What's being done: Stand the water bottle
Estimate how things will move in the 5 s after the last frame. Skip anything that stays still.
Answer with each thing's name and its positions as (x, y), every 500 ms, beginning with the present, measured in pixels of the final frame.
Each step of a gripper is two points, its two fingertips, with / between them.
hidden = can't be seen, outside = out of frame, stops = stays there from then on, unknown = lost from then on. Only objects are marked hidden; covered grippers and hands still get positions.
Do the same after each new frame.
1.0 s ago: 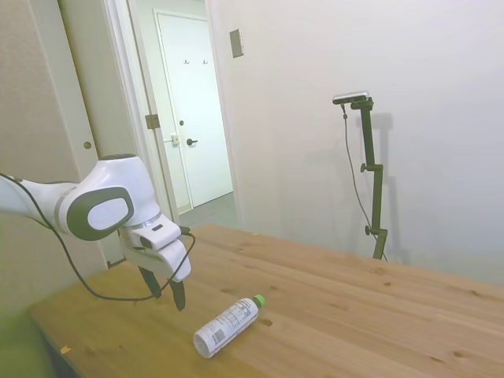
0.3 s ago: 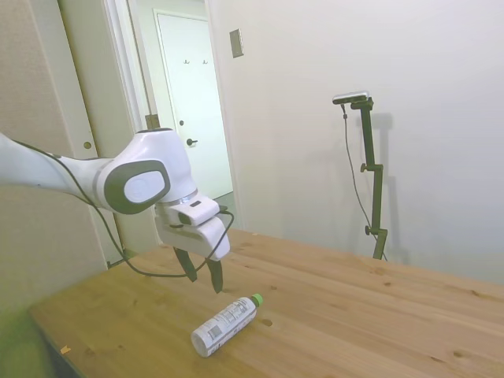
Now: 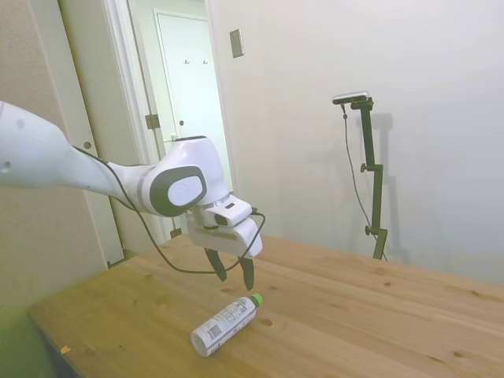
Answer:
white water bottle with green cap: (226, 325) (226, 325) (226, 325) (226, 325) (225, 326) (222, 326) (218, 321) (223, 302) (234, 272) (262, 256) (290, 240)
gripper: (247, 285)/(224, 277) (267, 295)/(244, 287) (266, 303)/(243, 296) (263, 307)/(241, 299) (261, 307)/(239, 299) (256, 307)/(242, 301) (248, 307)/(242, 303) (255, 271)/(250, 267) (262, 247)/(258, 244) (298, 228)/(296, 225) (320, 211)/(320, 207)

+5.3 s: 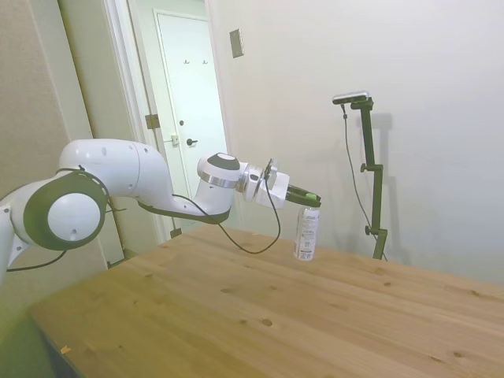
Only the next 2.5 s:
white water bottle with green cap: (307, 230) (307, 237) (307, 241) (305, 243) stops
gripper: (316, 203)/(316, 200) (313, 211)/(313, 208) (313, 214)/(313, 211) (314, 215)/(314, 211) (313, 219)/(314, 211) (291, 218)/(291, 213)

